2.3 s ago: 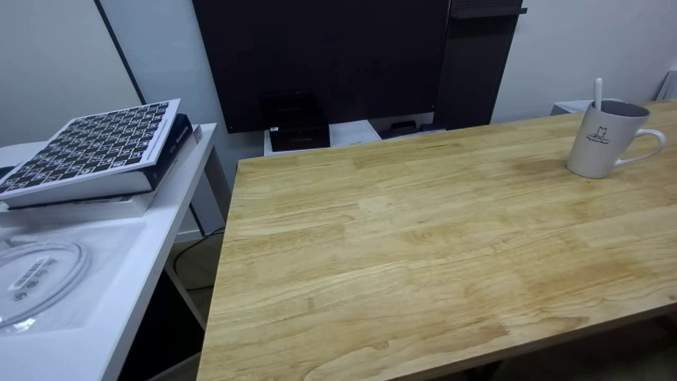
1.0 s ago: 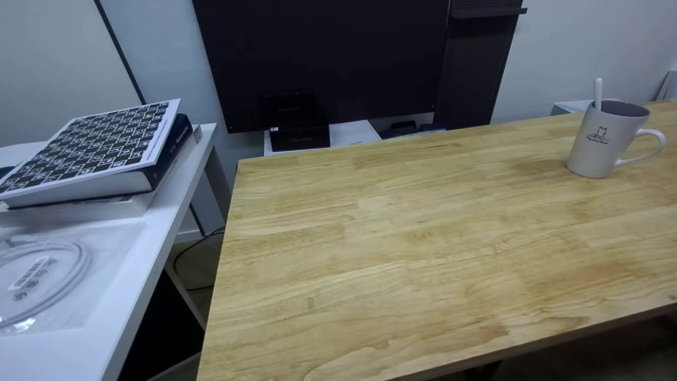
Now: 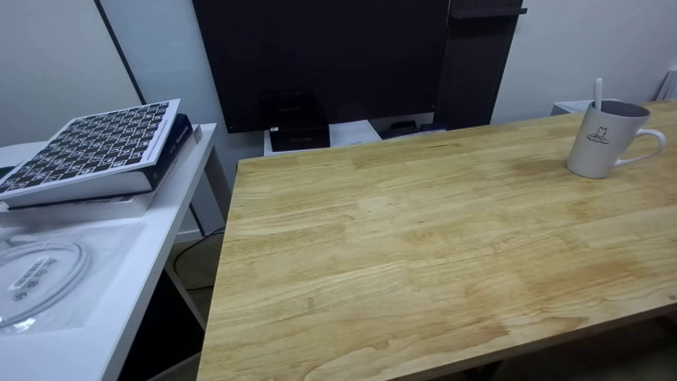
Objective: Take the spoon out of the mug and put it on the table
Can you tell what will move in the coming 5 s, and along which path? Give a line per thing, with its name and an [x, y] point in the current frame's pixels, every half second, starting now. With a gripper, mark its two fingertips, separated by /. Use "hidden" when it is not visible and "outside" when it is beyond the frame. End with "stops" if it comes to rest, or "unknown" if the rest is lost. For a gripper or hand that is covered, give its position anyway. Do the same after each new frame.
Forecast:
white-handled metal spoon: [594, 124] [594, 124] [594, 124] [594, 124] [594, 124] [594, 124] [595, 124] [598, 126] [601, 113] [605, 68] [594, 20]
gripper: outside [626, 21]/[618, 14] [627, 49]/[620, 44] [629, 65]/[621, 63] [614, 79]/[605, 81] [605, 87]/[596, 91] [603, 92]/[597, 96] [604, 96]/[602, 98] [606, 84]/[605, 85] [607, 35]/[606, 36] outside

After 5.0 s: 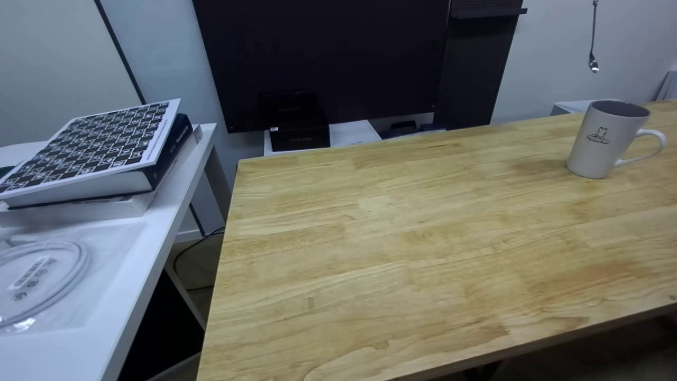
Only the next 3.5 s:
white-handled metal spoon: [594, 20] [541, 22] [499, 51] [500, 108] [515, 151] [520, 179] [494, 213] [493, 212]
gripper: outside outside [507, 10]/[508, 8] [503, 63]/[505, 61] [515, 108]/[517, 107] [522, 139]/[524, 139] [531, 140]/[537, 142] [536, 83]/[530, 85]

